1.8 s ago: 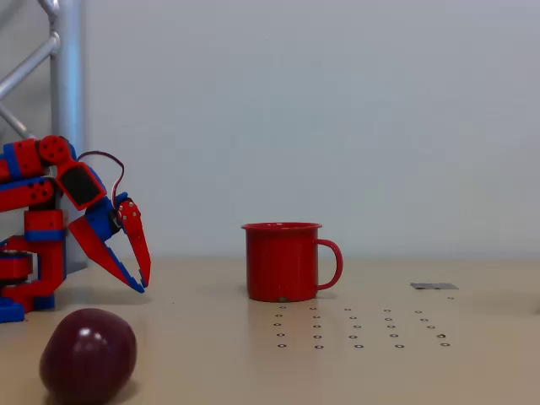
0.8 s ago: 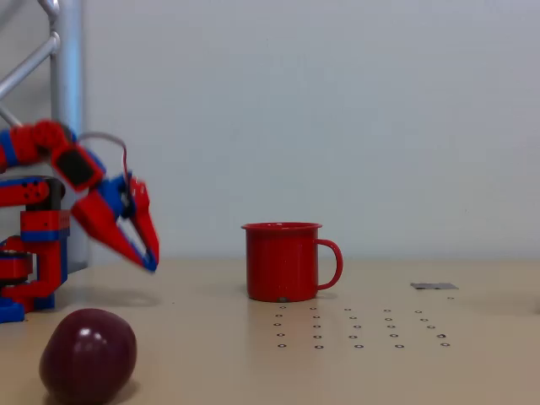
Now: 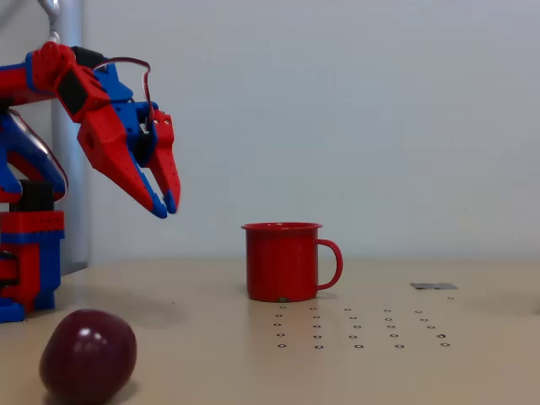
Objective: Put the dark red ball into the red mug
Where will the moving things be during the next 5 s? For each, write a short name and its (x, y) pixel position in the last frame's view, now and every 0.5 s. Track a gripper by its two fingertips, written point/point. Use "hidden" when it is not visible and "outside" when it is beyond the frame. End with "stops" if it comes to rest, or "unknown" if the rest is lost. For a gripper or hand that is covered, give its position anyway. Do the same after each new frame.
dark red plum-like ball: (88, 356) (88, 356) (88, 356) (88, 356) (88, 356) (88, 356) (86, 357) (80, 361) (66, 365) (63, 361) (62, 354)
gripper: (170, 221)/(176, 219) (151, 238)/(218, 225) (90, 253)/(198, 235) outside/(124, 304) (20, 375)/(149, 353) (28, 372)/(161, 348) (13, 376)/(156, 351) (7, 385)/(136, 363) (8, 392)/(122, 371) outside/(143, 363) outside/(130, 371)

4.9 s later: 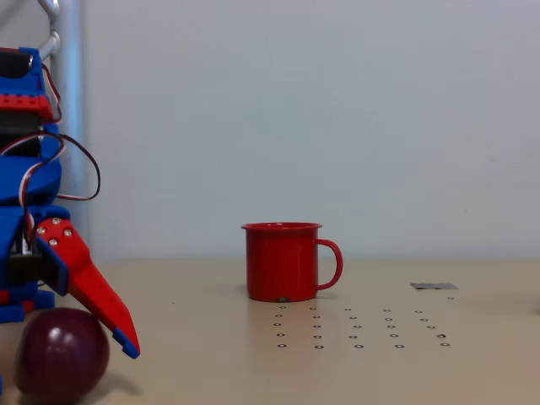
dark red plum-like ball: (62, 354) (60, 353) (69, 353) (81, 354) (74, 352) (73, 351) (71, 351) (88, 331) (176, 249) (242, 176) (258, 150)
gripper: outside/(130, 371) outside/(132, 378) (29, 391)/(138, 370) (31, 387)/(152, 361) (25, 387)/(143, 361) (26, 389)/(133, 367) (21, 390)/(128, 368) (47, 383)/(148, 357) (143, 299)/(225, 268) (245, 194)/(290, 160) (256, 173)/(279, 143)

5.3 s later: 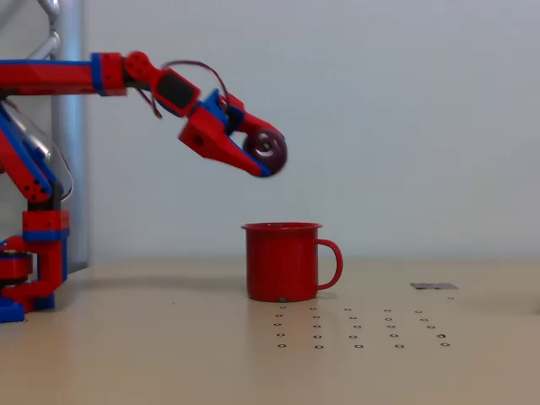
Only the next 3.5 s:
dark red plum-like ball: (265, 152) (273, 189) (282, 226) hidden hidden hidden hidden hidden
gripper: (272, 174)/(288, 145) (275, 205)/(294, 178) (277, 212)/(298, 184) (264, 204)/(297, 169) (148, 250)/(148, 250) (118, 309)/(118, 309) (108, 315)/(108, 314) (108, 315)/(108, 314)

